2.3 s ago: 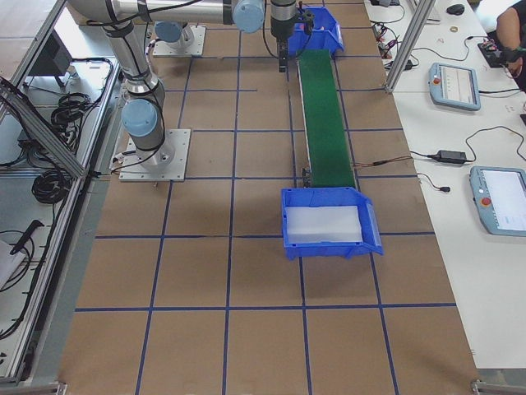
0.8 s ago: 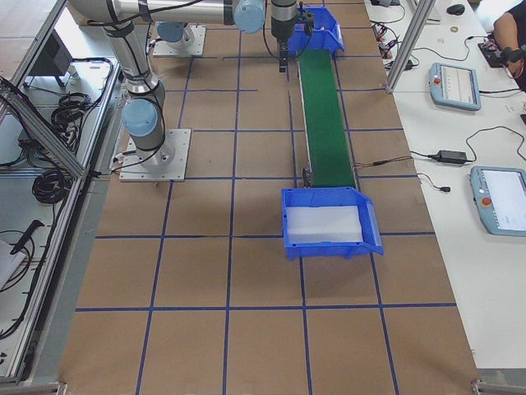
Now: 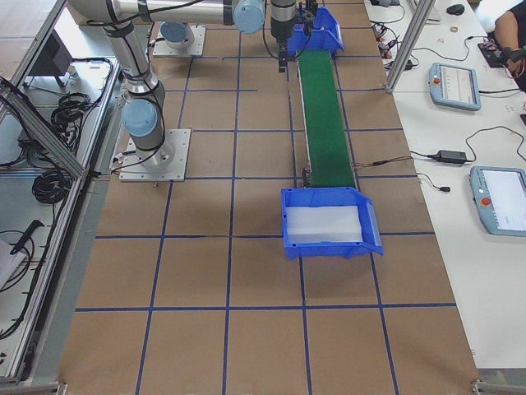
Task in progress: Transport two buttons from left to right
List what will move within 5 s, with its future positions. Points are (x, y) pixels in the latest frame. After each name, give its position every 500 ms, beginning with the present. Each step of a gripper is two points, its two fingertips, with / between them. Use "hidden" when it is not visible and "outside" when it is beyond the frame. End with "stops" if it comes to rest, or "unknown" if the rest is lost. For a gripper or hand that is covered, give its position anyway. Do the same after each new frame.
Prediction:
robot's left gripper: (308, 13)/(311, 23) (306, 22)/(312, 31) (301, 27)/(310, 35) (302, 29)/(307, 35) (302, 29)/(305, 32) (301, 18)/(304, 22) (304, 8)/(307, 11) (312, 24)/(314, 28) (316, 37)/(318, 41) (318, 45)/(320, 49) (317, 40)/(322, 47)

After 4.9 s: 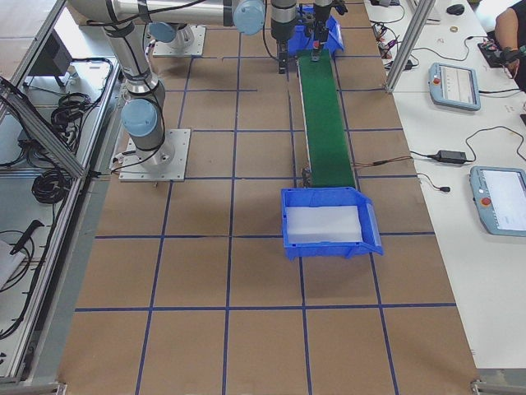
red push button: (316, 52) (316, 54) (316, 56) (316, 57) (317, 59) (317, 61) (318, 63) (318, 64) (319, 66) stops
robot's left gripper: (317, 41)/(322, 48) (319, 31)/(325, 41) (321, 18)/(325, 27) (318, 13)/(321, 23) (313, 19)/(316, 29) (313, 22)/(316, 32) (313, 24)/(316, 34) (314, 26)/(317, 36) (313, 27)/(316, 37) stops

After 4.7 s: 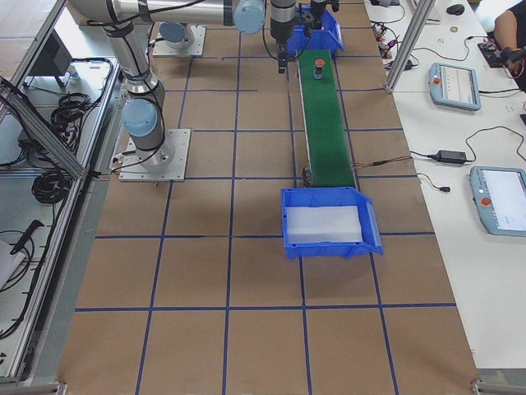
red push button: (319, 69) (319, 71) (319, 72) (320, 74) (320, 76) (321, 78) (321, 80) (321, 82) (321, 85) (321, 87) (322, 89)
robot's left gripper: (314, 29)/(317, 39) (318, 28)/(320, 37) (319, 27)/(322, 36) (319, 27)/(321, 36) (320, 29)/(321, 37) (321, 32)/(322, 38) (321, 30)/(322, 34) (315, 18)/(316, 22) (312, 28)/(313, 31) (316, 45)/(317, 49) (317, 52)/(318, 55)

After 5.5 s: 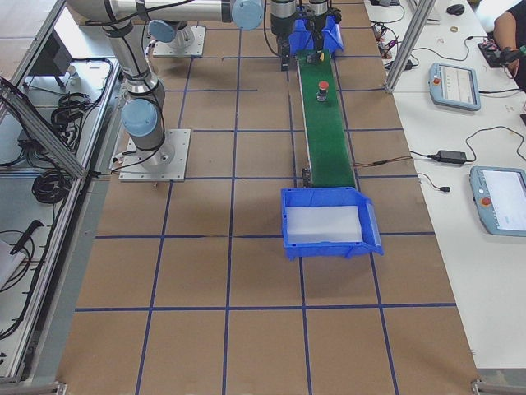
robot's left gripper: (318, 50)/(320, 56) (312, 35)/(316, 44) (294, 7)/(296, 18) outside outside outside outside outside outside outside outside
robot's right gripper: (281, 54)/(284, 70) (283, 55)/(287, 71) (298, 51)/(304, 67) (316, 59)/(325, 75) (321, 88)/(336, 103) (317, 105)/(334, 120) (317, 119)/(339, 127) (318, 129)/(341, 132) (315, 132)/(338, 134) (317, 132)/(340, 132) (318, 132)/(341, 131)

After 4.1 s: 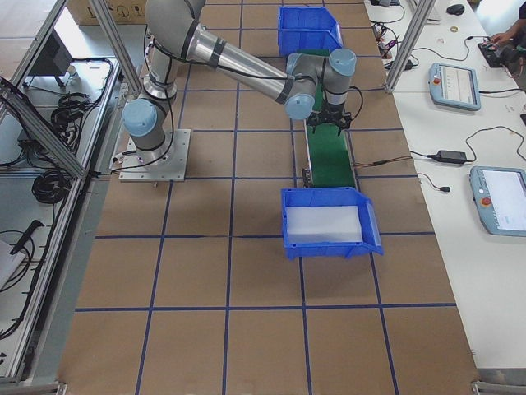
red push button: hidden hidden hidden hidden hidden (327, 123) (327, 126) (328, 128) (328, 130) (329, 133) (331, 135)

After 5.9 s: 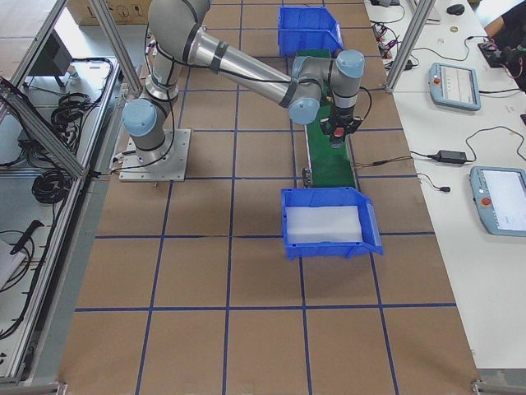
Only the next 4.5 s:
red push button: (337, 137) (335, 175) (333, 213) (331, 225) (330, 228) (328, 230) stops
robot's right gripper: (334, 143)/(345, 142) (339, 178)/(352, 178) (331, 216)/(344, 216) (323, 233)/(335, 233) (319, 231)/(342, 231) (323, 192)/(351, 200) (326, 145)/(348, 158) (324, 138)/(340, 155) (320, 133)/(333, 149) (325, 131)/(339, 146)

